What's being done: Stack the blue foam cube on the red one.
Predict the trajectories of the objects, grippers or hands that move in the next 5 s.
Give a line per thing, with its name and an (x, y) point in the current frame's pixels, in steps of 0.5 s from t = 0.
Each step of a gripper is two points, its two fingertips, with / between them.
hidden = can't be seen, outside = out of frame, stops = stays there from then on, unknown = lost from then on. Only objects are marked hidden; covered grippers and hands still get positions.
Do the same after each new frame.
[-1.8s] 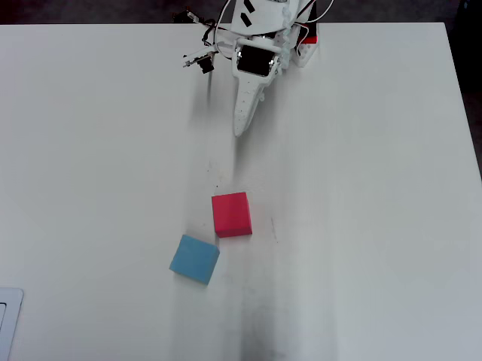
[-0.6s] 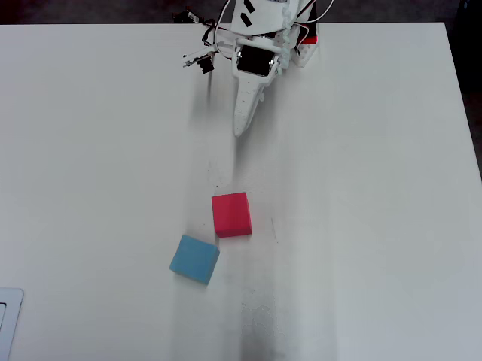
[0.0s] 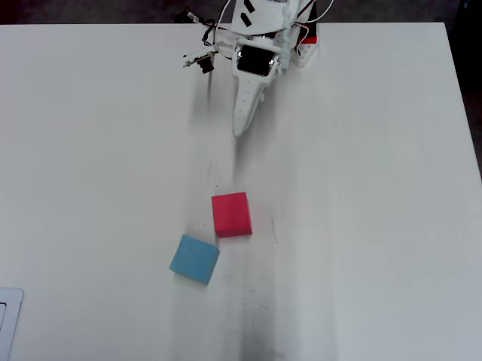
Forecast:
blue foam cube: (194, 259) (194, 259) (194, 259) (194, 259) (194, 259) (194, 259) (188, 256) (185, 237) (216, 190) (226, 197) (227, 200)
gripper: (240, 131)/(237, 131) (236, 139)/(231, 140) (181, 174)/(159, 183) (173, 204)/(145, 222) (193, 233)/(171, 255) (198, 244)/(181, 262) (195, 246)/(186, 256) (187, 220)/(175, 228) (224, 171)/(215, 180) (227, 183)/(219, 192) (226, 187)/(219, 196)

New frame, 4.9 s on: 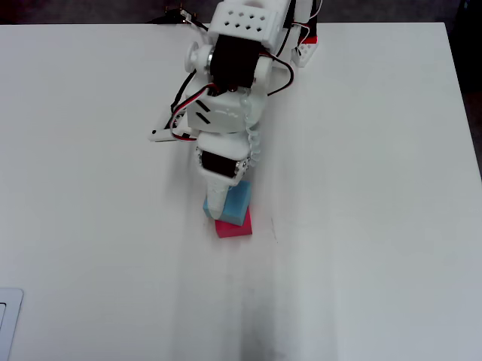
blue foam cube: (227, 200) (224, 200) (220, 201) stops
gripper: (227, 187)/(220, 196) (224, 185)/(215, 194) (226, 175)/(212, 190) (242, 122)/(236, 126) (245, 95)/(244, 95) (248, 112)/(248, 112) (247, 117)/(247, 117) (247, 118)/(242, 119) stops

